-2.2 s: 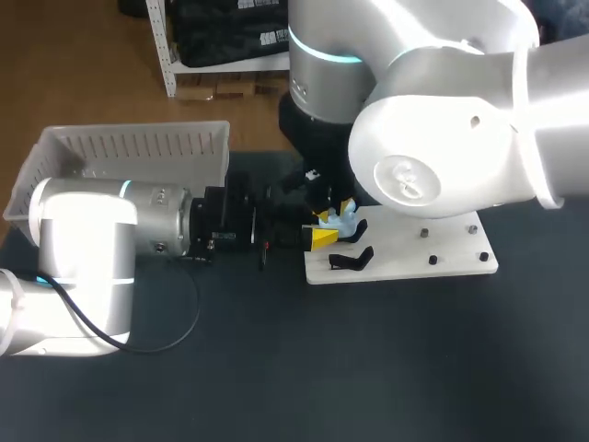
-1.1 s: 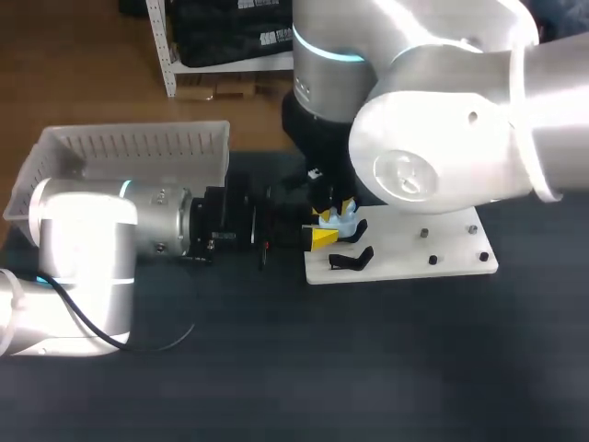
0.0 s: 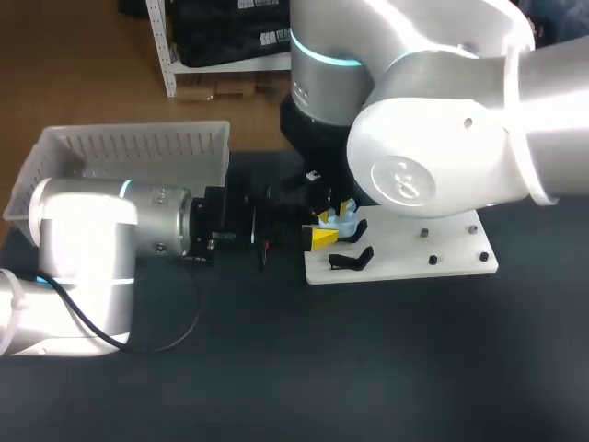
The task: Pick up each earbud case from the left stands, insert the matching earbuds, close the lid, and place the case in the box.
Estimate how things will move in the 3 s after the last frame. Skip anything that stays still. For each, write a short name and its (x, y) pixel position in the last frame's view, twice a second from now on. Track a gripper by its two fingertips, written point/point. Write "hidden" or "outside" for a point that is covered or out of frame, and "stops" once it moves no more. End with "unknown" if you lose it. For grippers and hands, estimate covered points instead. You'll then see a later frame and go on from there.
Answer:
robot's right gripper: (327, 217)/(336, 212) (328, 218)/(337, 213) (325, 220)/(338, 212) (316, 216)/(342, 203) (338, 181)/(399, 177) (344, 198)/(403, 197) (349, 196)/(411, 194)

